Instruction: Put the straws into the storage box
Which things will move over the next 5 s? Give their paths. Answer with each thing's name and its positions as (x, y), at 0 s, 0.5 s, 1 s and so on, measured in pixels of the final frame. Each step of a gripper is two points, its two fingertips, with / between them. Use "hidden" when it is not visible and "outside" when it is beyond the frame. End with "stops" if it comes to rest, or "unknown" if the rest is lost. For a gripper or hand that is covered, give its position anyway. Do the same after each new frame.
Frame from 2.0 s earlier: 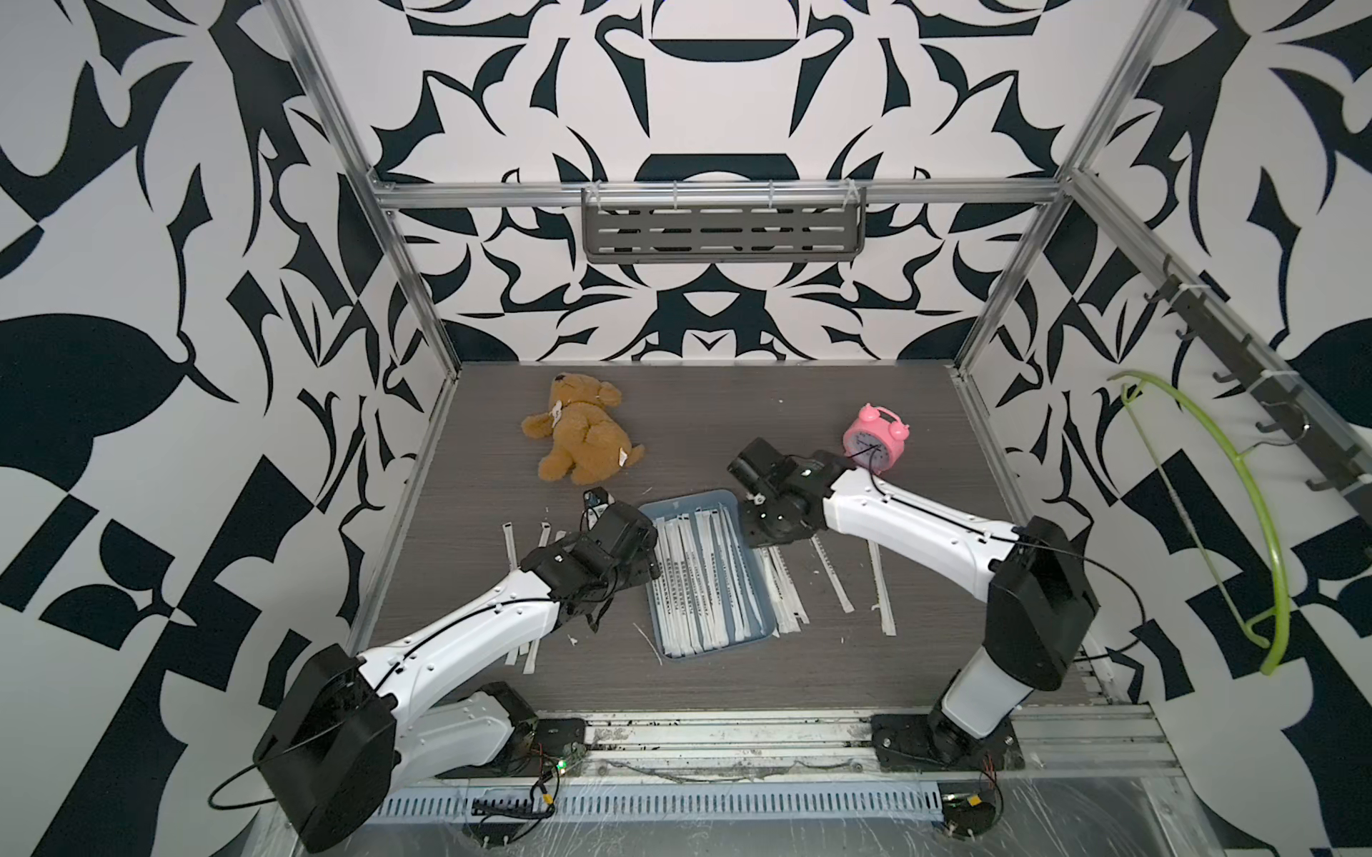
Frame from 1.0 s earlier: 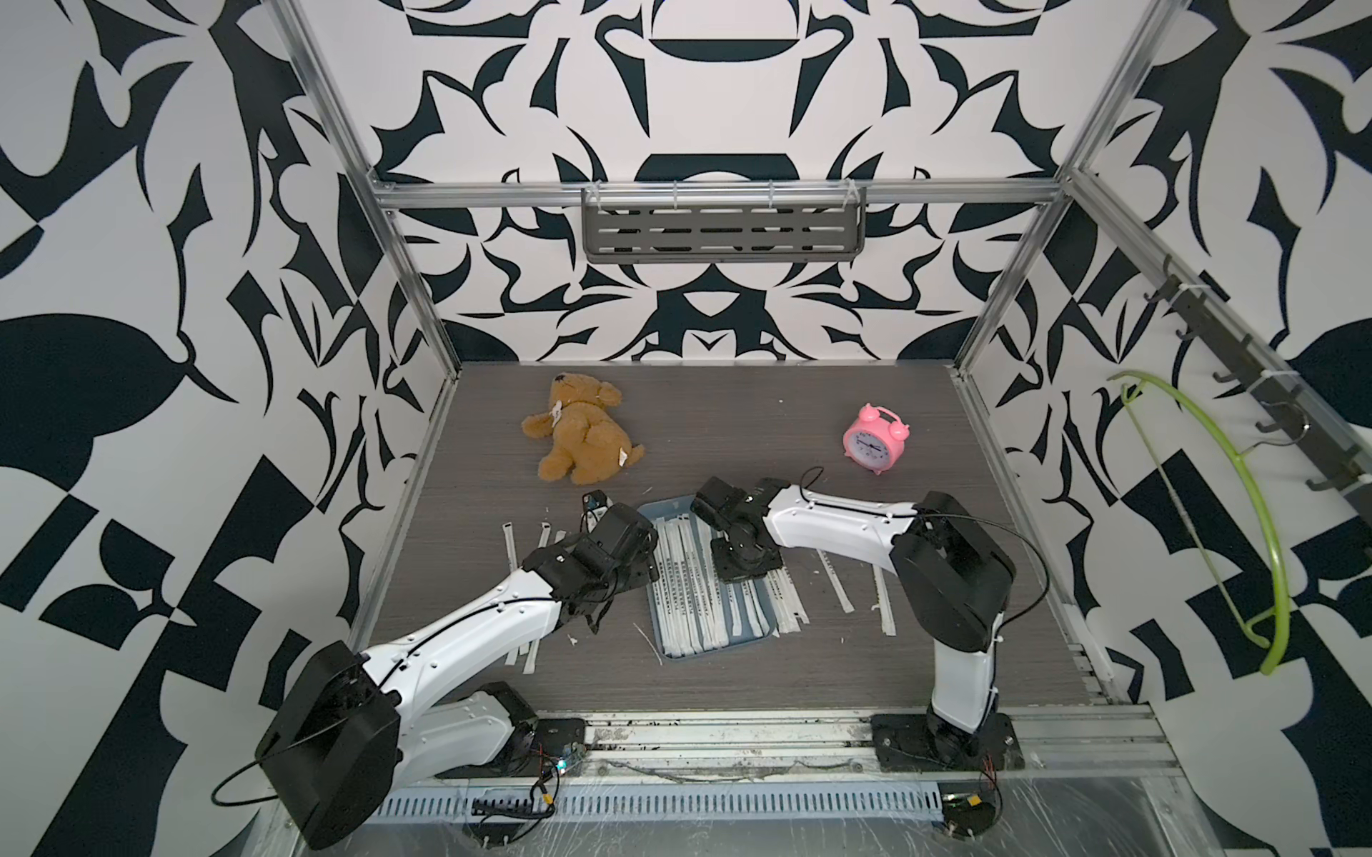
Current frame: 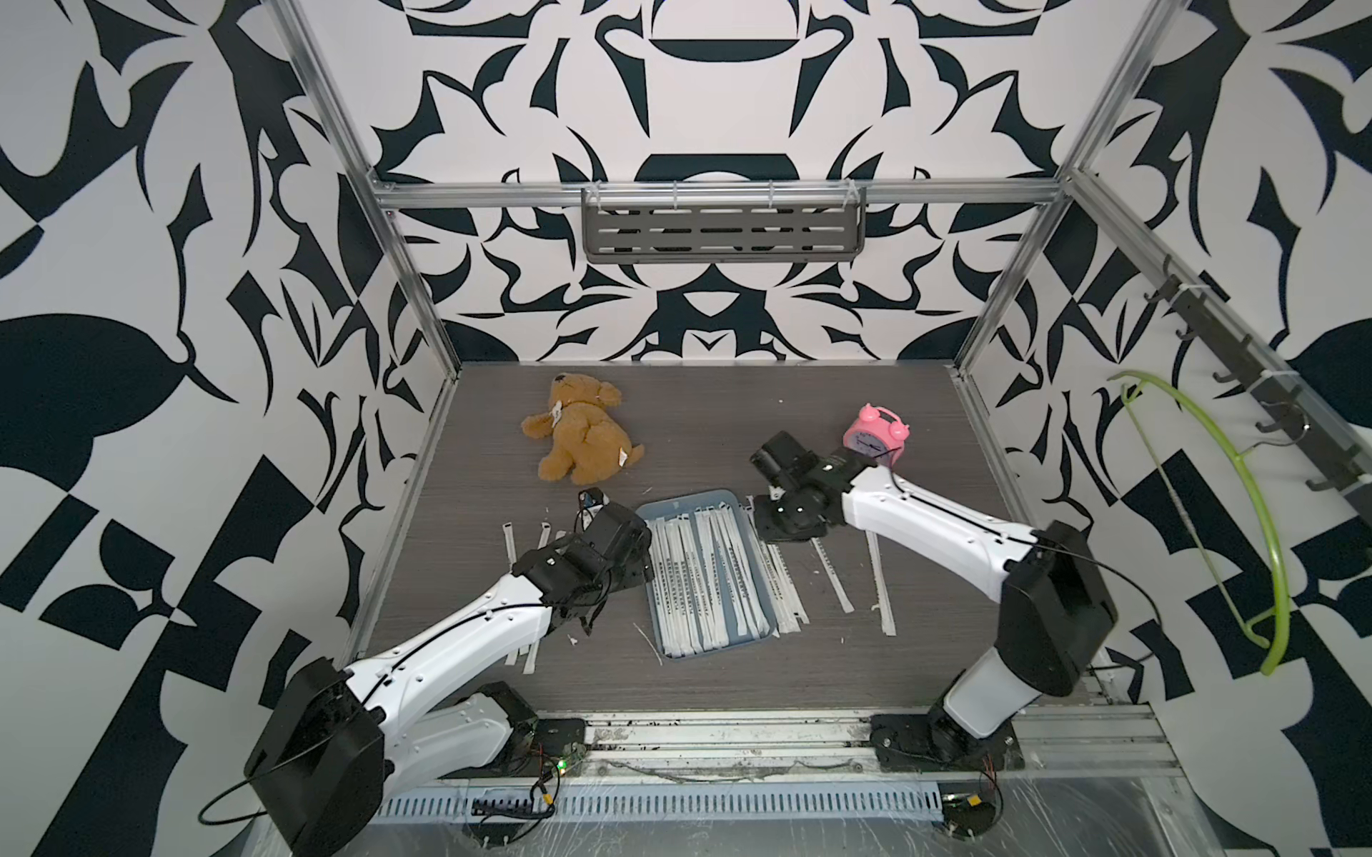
white wrapped straw: (821, 553) (821, 553) (810, 546) (768, 546) (727, 565) stops
white wrapped straw: (542, 602) (542, 602) (542, 602) (542, 602) (542, 602) (542, 602) (542, 602) (542, 602) (550, 599) (577, 581) (619, 560)
robot's left gripper: (604, 565)/(646, 554) (604, 561)/(644, 547) (605, 564)/(644, 549) (585, 569)/(624, 552) (587, 573)/(626, 557) (584, 571)/(624, 555) (541, 568)/(575, 548) (537, 598)/(562, 585) (542, 592)/(558, 586) (573, 577)/(577, 576) (611, 538)/(612, 537)
robot's right gripper: (764, 527)/(775, 527) (818, 561)/(835, 560) (823, 560)/(825, 560) (732, 542)/(732, 541) (722, 571)/(722, 571) (717, 579)/(722, 578) (713, 566)/(729, 562) (716, 540)/(733, 537) (720, 546)/(736, 542) (721, 542)/(736, 538) (745, 507)/(759, 505)

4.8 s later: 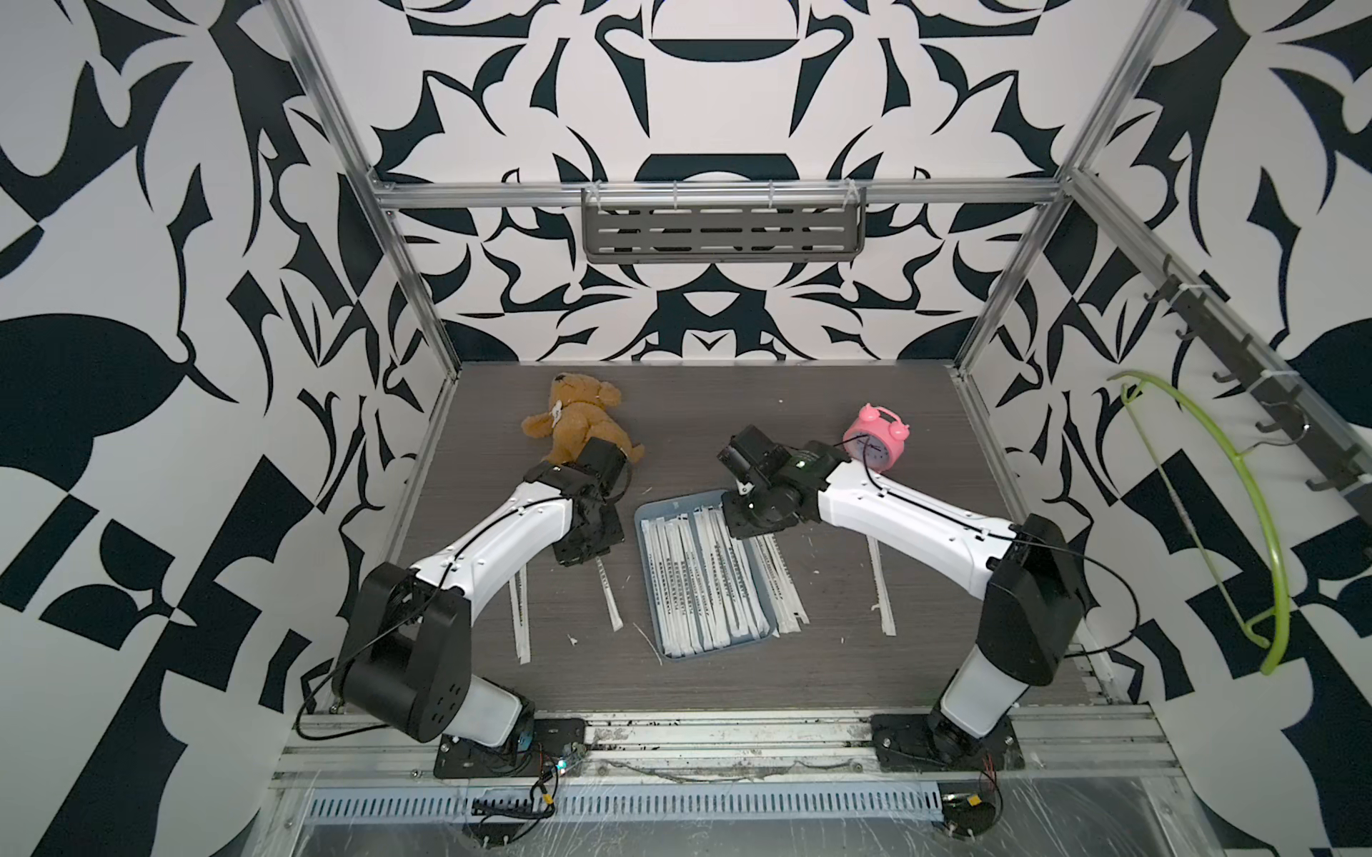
white wrapped straw: (600, 563) (647, 555) (673, 572) stops
white wrapped straw: (523, 593) (523, 593) (523, 593) (523, 593) (523, 593) (523, 593) (523, 593) (527, 587) (531, 580) (540, 569) (588, 551)
robot's left gripper: (596, 550)/(597, 549) (638, 536)/(639, 536) (663, 557)/(664, 557) (664, 569)/(665, 569) (656, 575)/(667, 574) (616, 540)/(651, 532) (508, 576)/(536, 560) (499, 577)/(521, 564) (507, 571)/(514, 566) (516, 558)/(519, 556) (601, 514)/(603, 513)
robot's right gripper: (731, 518)/(745, 516) (760, 508)/(774, 507) (767, 511)/(781, 511) (764, 516)/(778, 515) stops

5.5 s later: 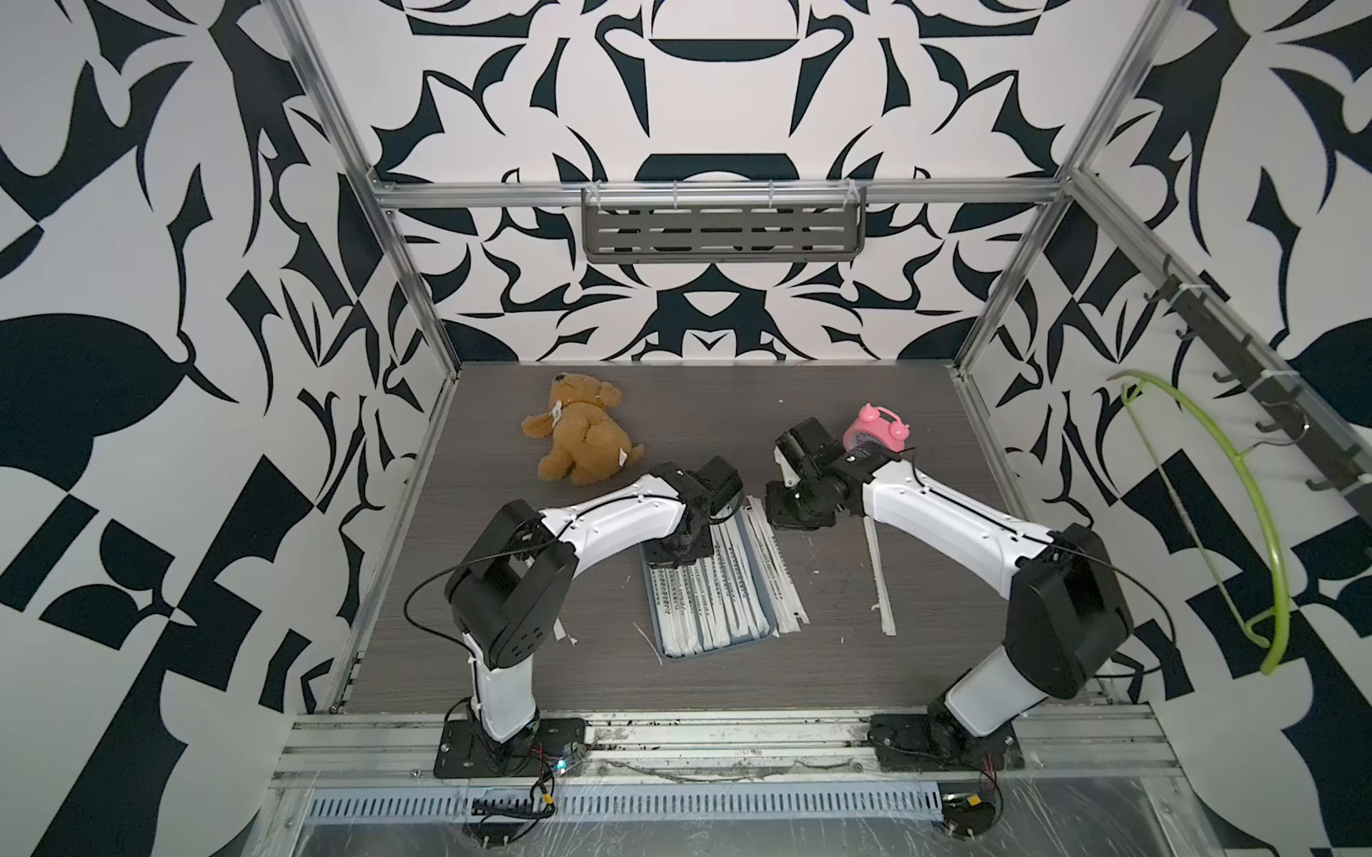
white wrapped straw: (536, 581) (536, 581) (536, 581) (536, 581) (536, 581) (536, 581) (536, 581) (593, 578) (655, 575) (682, 581) (682, 581)
robot's left gripper: (675, 558)/(677, 557) (665, 564)/(671, 564) (658, 564)/(675, 563) (599, 539)/(632, 533) (537, 589)/(551, 581) (545, 593)/(560, 583) (537, 604)/(553, 594) (548, 600)/(552, 598) (647, 558)/(650, 557) (683, 587)/(686, 587) (676, 598)/(687, 596)

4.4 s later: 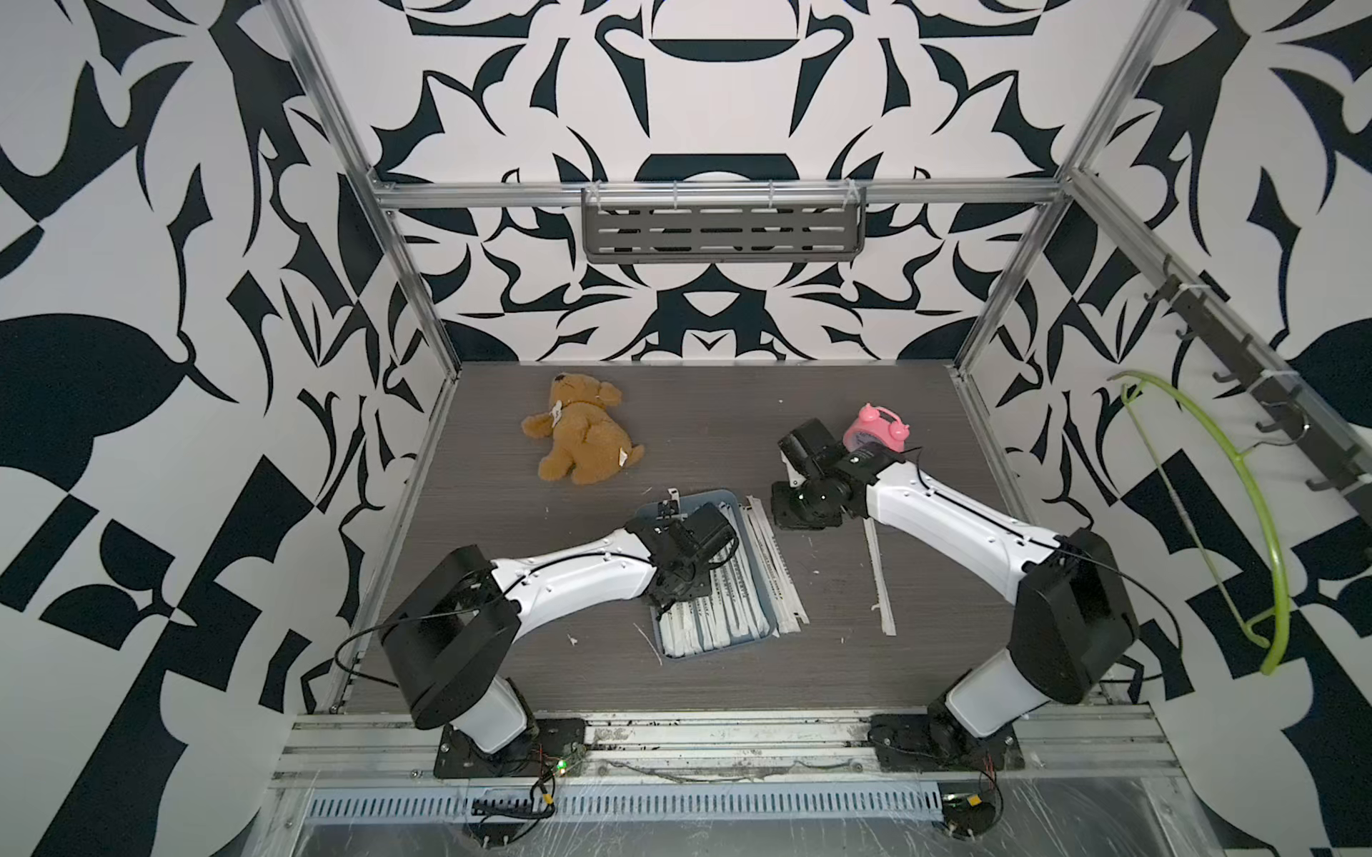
white wrapped straw: (780, 561) (780, 561) (780, 561) (780, 561) (786, 555) (791, 548) (718, 540) (719, 553) (720, 566) stops
robot's left gripper: (682, 586)/(685, 585) (678, 598)/(686, 597) (662, 556)/(701, 553) (590, 545)/(641, 532) (607, 549)/(655, 536) (610, 551)/(657, 538) (596, 555)/(643, 540) (591, 563)/(639, 549) (592, 562)/(639, 548) (611, 538)/(658, 526) (617, 536)/(661, 524)
robot's right gripper: (775, 514)/(785, 514) (775, 514)/(785, 514) (805, 520)/(816, 521) (786, 571)/(798, 569) (782, 569)/(786, 568) (794, 559)/(795, 559) (723, 552)/(724, 551) (699, 583)/(699, 583) (691, 578)/(703, 575) (770, 537)/(783, 536) (773, 554)/(784, 553)

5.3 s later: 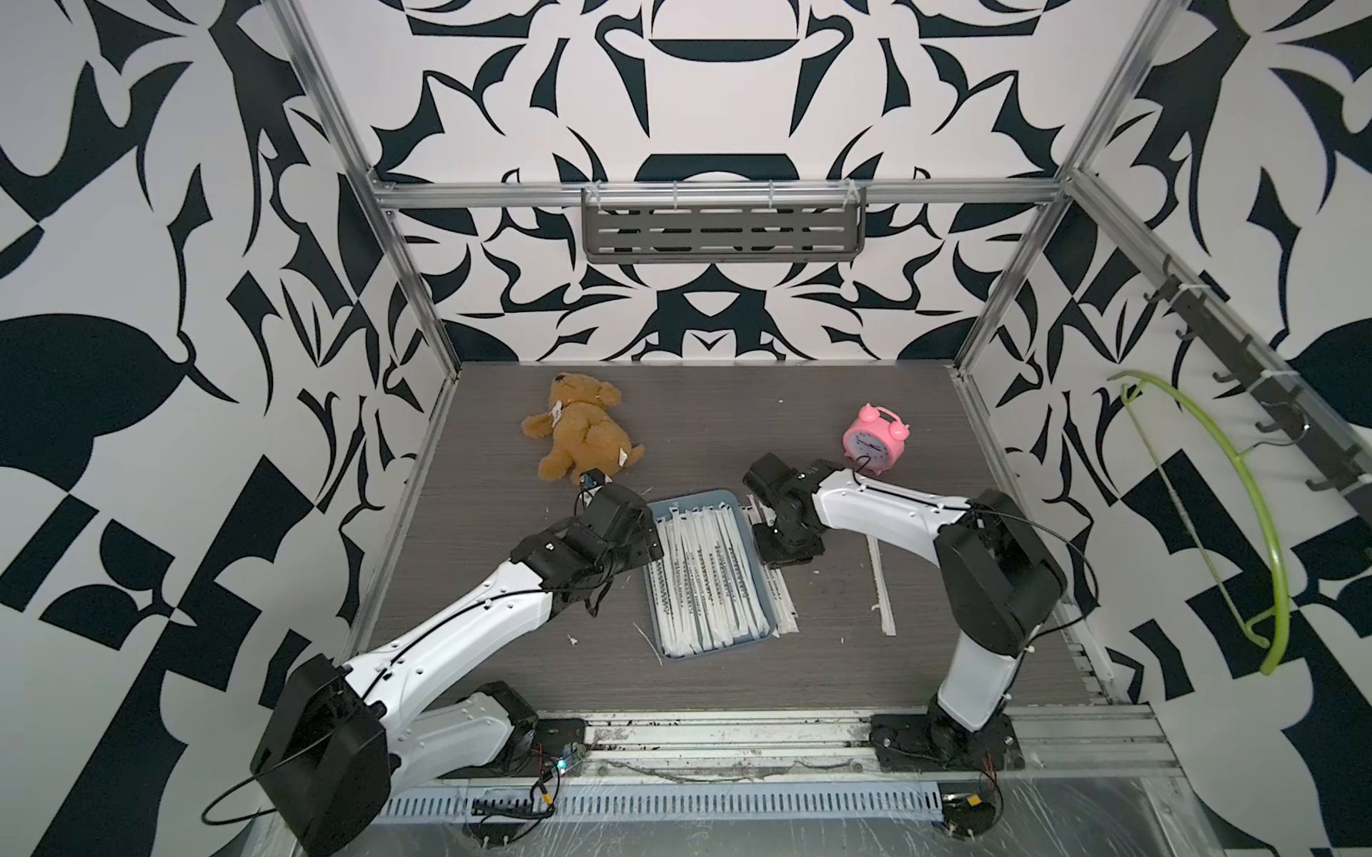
white wrapped straw: (772, 566) (782, 561) (782, 561) (778, 559) (753, 556) (701, 571) stops
robot's right gripper: (766, 560)/(780, 558) (786, 550)/(801, 548) (771, 559)/(777, 558) (775, 559)/(781, 558) (767, 533)/(769, 533) (700, 573)/(700, 573) (683, 576)/(684, 575) (699, 577)/(701, 577) (696, 577)/(711, 573) (779, 541)/(794, 538) (784, 557)/(794, 554)

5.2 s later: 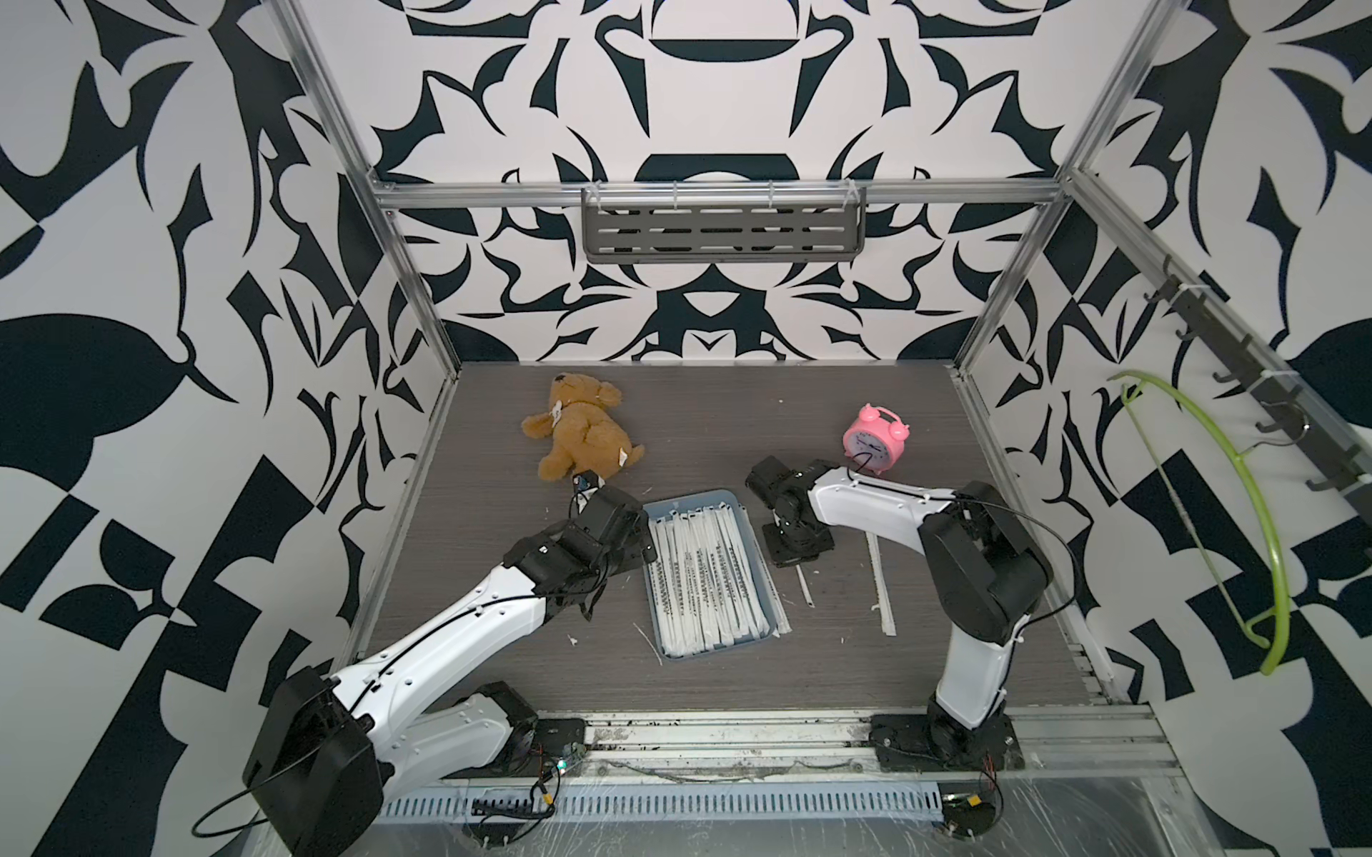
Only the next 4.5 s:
white wrapped straw: (791, 548) (785, 553) (794, 554) (804, 553) (785, 557) (752, 565) (720, 572) stops
robot's left gripper: (602, 548)/(648, 534) (606, 546)/(651, 532) (607, 548)/(653, 534) (608, 549)/(653, 535) (608, 548)/(653, 534) (599, 563)/(645, 548) (598, 569)/(643, 553) (599, 568)/(645, 553) (647, 551)/(694, 550) (653, 565)/(701, 562)
robot's right gripper: (792, 554)/(795, 553) (774, 568)/(777, 568) (797, 561)/(813, 557) (803, 549)/(817, 546) (798, 550)/(803, 549) (751, 527)/(751, 526) (723, 565)/(724, 564) (718, 565)/(732, 561) (779, 563)/(790, 561) (762, 575)/(775, 572)

